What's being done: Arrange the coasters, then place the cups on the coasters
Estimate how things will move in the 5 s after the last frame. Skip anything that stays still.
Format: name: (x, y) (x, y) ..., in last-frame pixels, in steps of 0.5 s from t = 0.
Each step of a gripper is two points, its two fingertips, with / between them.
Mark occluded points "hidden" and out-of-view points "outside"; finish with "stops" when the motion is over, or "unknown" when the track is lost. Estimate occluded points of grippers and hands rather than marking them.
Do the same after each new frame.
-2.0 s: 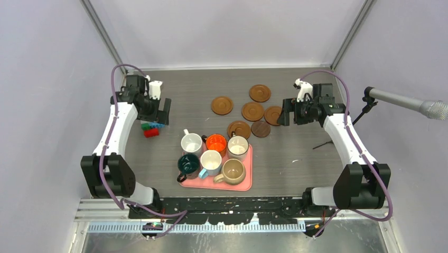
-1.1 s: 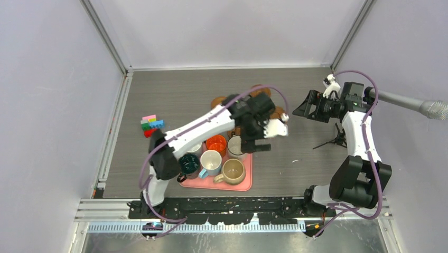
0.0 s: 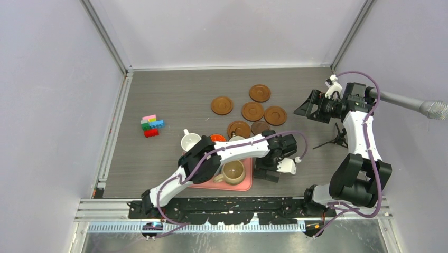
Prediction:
pink tray: (217, 167) (217, 166) (205, 163) (192, 159) (179, 159) (164, 161) (158, 161) stops
white mug with black rim: (238, 147) (238, 147) (226, 146) (212, 141) (199, 142) (184, 143) (177, 143) stops
orange mug: (216, 145) (216, 145) (205, 141) (191, 140) (178, 140) (163, 141) (157, 142) stops
plain white mug: (192, 143) (192, 143) (181, 140) (166, 140) (153, 140) (138, 141) (132, 141) stops
light blue mug: (211, 163) (211, 163) (199, 160) (186, 157) (173, 158) (157, 159) (149, 159) stops
tan mug: (233, 172) (233, 171) (220, 169) (208, 164) (195, 164) (179, 166) (172, 166) stops
robot's left gripper: (260, 159)/(256, 178) (256, 157)/(254, 176) (243, 152)/(241, 171) (228, 145)/(229, 164) (216, 144)/(217, 163) (202, 146)/(202, 165) (194, 147)/(193, 166) (202, 128)/(207, 147) (222, 113)/(232, 126) (230, 114)/(239, 124) (231, 121)/(237, 127)
robot's right gripper: (295, 112)/(308, 117) (295, 112)/(307, 117) (295, 112)/(307, 117) (295, 112)/(307, 117) (295, 112)/(307, 117) (294, 113)/(306, 118) (294, 115)/(306, 120) (279, 115)/(293, 116) (273, 108)/(287, 108) (274, 113)/(286, 112) (278, 118)/(285, 116)

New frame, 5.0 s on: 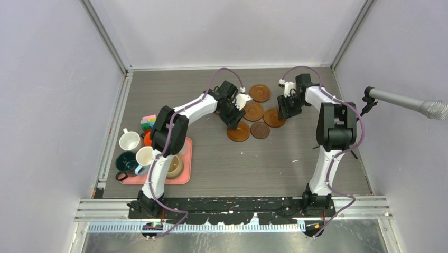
brown wooden coaster: (274, 117) (271, 134) (276, 151) (279, 155) stops
brown wooden coaster: (238, 131) (228, 143) (221, 155) stops
small dark wooden coaster: (260, 130) (250, 136) (250, 136) (250, 136) (250, 136) (250, 136) (250, 146) (250, 154) stops
robot's left gripper: (231, 122)/(236, 128) (222, 134)/(226, 140) (216, 145)/(220, 152) (223, 128)/(231, 142) (239, 121)/(248, 131) (248, 126)/(253, 133) (249, 140)/(252, 147) (245, 147)/(247, 153) (240, 146)/(244, 159) (215, 102)/(226, 112) (211, 98)/(223, 106)
robot's right gripper: (279, 119)/(286, 118) (279, 138)/(285, 136) (285, 155)/(289, 152) (285, 157)/(296, 150) (288, 138)/(300, 135) (290, 137)/(302, 135) (290, 138)/(302, 136) (290, 141)/(302, 139) (290, 137)/(301, 136) (273, 116)/(286, 114) (258, 109)/(270, 107)

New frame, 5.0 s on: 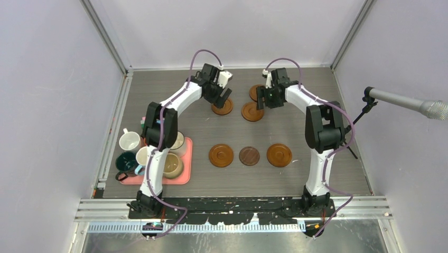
brown wooden coaster: (222, 106) (222, 106) (218, 116) (217, 124) stops
brown wooden coaster: (260, 93) (260, 93) (260, 93) hidden hidden hidden (260, 93) (260, 93) (262, 97) (268, 106) (276, 116)
brown wooden coaster: (253, 111) (253, 111) (251, 112) (247, 121) (248, 123) stops
robot's left gripper: (211, 98)/(223, 106) (213, 97)/(222, 104) (211, 108)/(216, 112) (211, 117)/(215, 121) (211, 117)/(216, 121) (208, 113)/(219, 121) (207, 97)/(222, 108) (207, 104)/(221, 115) (206, 105)/(220, 115) (205, 108)/(219, 119) (203, 109)/(217, 121)
robot's right gripper: (257, 109)/(270, 107) (254, 108)/(265, 106) (254, 112)/(261, 110) (251, 119)/(257, 117) (252, 122)/(258, 119) (252, 119)/(263, 115) (266, 80)/(279, 80) (261, 89)/(272, 89) (263, 95)/(272, 94) (278, 113)/(287, 111) (284, 124)/(292, 122)

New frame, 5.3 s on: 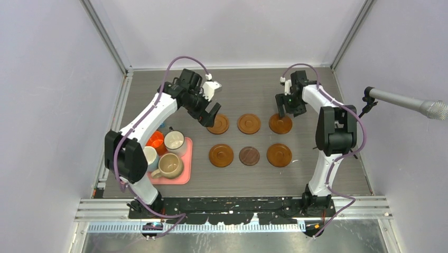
white mug with black rim: (176, 143) (176, 143) (176, 143) (176, 143) (178, 145) (179, 145) (179, 145) (179, 145) (179, 145) (178, 145) (184, 134)
robot's left gripper: (200, 113)/(213, 125) (169, 113)/(187, 121) (163, 124)/(182, 128) (172, 126)/(190, 129) (189, 133)/(203, 139) (185, 126)/(199, 139) (154, 112)/(172, 115) (151, 110)/(169, 110) (148, 111)/(163, 106) (144, 108)/(159, 102) (144, 107)/(159, 101)
robot's right gripper: (280, 118)/(293, 116) (275, 102)/(290, 100) (270, 109)/(283, 108) (266, 111)/(279, 110) (264, 112)/(276, 110) (245, 118)/(255, 113) (204, 133)/(209, 120) (193, 146)/(196, 132) (190, 150)/(191, 140) (192, 150)/(192, 147) (196, 144)/(197, 141)

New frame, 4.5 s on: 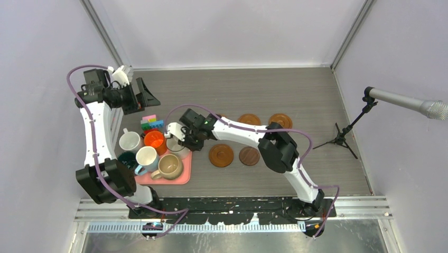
white mug with black rim: (178, 145) (185, 133) (220, 109) (216, 114) (217, 117) stops
robot's left gripper: (144, 108)/(159, 102) (144, 107)/(159, 101) (144, 108)/(159, 100) (145, 109)/(160, 101) (145, 108)/(160, 100) (145, 109)/(160, 101) (142, 110)/(158, 104) (141, 125)/(156, 128) (145, 124)/(161, 130) (144, 128)/(163, 127) (142, 138)/(162, 133)
robot's right gripper: (192, 150)/(192, 147) (196, 143)/(198, 140) (227, 120)/(229, 118) (223, 123)/(226, 121) (223, 126)/(225, 124) (221, 127)/(224, 125) (216, 130)/(226, 124) (221, 122)/(234, 114) (225, 121)/(239, 114) (229, 116)/(243, 110) (230, 117)/(243, 111)

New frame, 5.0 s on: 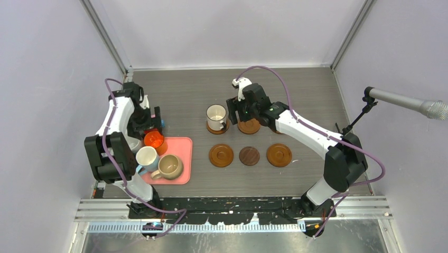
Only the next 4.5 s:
orange mug: (155, 142) (155, 142) (155, 142) (155, 142) (155, 142) (157, 142) (162, 143) (168, 143) stops
robot's left gripper: (141, 139)/(161, 134) (143, 135)/(163, 129) (148, 133)/(166, 127) (140, 134)/(160, 128) (144, 142)/(164, 134) (149, 137)/(167, 131) (164, 133)/(181, 131) (183, 135)/(198, 141) (188, 141)/(199, 154) (152, 116)/(172, 117)
robot's right gripper: (230, 117)/(244, 111) (230, 117)/(244, 111) (230, 117)/(244, 111) (230, 117)/(244, 111) (230, 117)/(244, 111) (230, 117)/(244, 111) (229, 119)/(243, 113) (230, 121)/(243, 114) (231, 118)/(245, 112) (205, 127)/(216, 119)

